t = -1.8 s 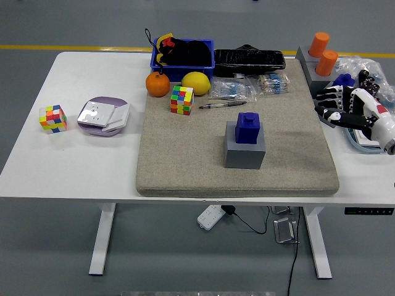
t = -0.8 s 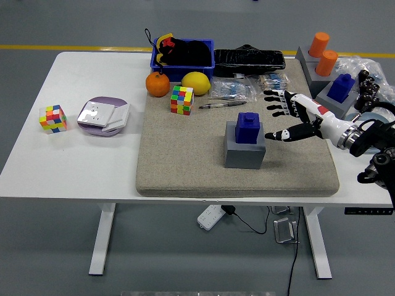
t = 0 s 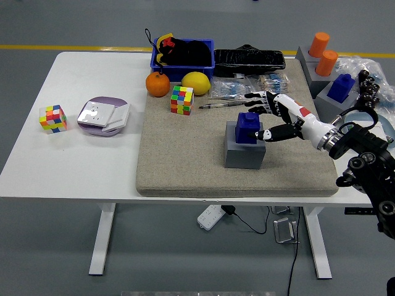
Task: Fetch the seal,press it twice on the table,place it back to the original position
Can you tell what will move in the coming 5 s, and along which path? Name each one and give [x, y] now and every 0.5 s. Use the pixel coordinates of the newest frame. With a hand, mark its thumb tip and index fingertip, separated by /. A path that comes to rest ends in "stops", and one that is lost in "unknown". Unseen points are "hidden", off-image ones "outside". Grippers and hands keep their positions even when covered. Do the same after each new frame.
blue seal block: [248, 128] [248, 128] [248, 128] [248, 126] [259, 112] [284, 111] [301, 128] [298, 145] [297, 141] [293, 99] [262, 110]
five-fingered robot hand: [248, 135]/[245, 96] [244, 136]/[239, 105] [246, 135]/[241, 107] [247, 131]/[242, 108] [258, 115]/[254, 90] [283, 114]/[281, 90] [299, 130]/[299, 108] [296, 147]/[295, 126] [295, 144]/[294, 122] [291, 104]/[291, 78] [262, 115]/[257, 89]

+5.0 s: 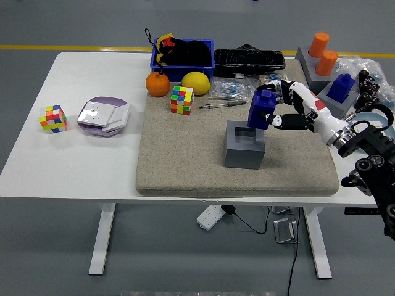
blue seal block: [262, 110] [251, 122] [247, 125] [246, 125] [247, 126] stops
five-fingered robot hand: [262, 115]/[257, 89] [250, 126]/[245, 103] [245, 128]/[240, 106] [244, 129]/[239, 107] [245, 131]/[239, 110] [245, 134]/[240, 109] [244, 139]/[241, 104] [247, 139]/[248, 98] [273, 130]/[280, 90] [318, 122]/[330, 85] [356, 114]/[367, 79]

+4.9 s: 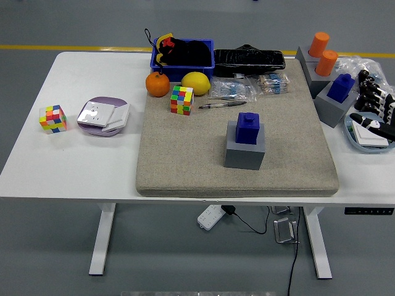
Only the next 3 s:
five-fingered robot hand: [351, 115]/[360, 77] [378, 109]/[393, 86] [393, 109]/[394, 86] outside outside outside outside

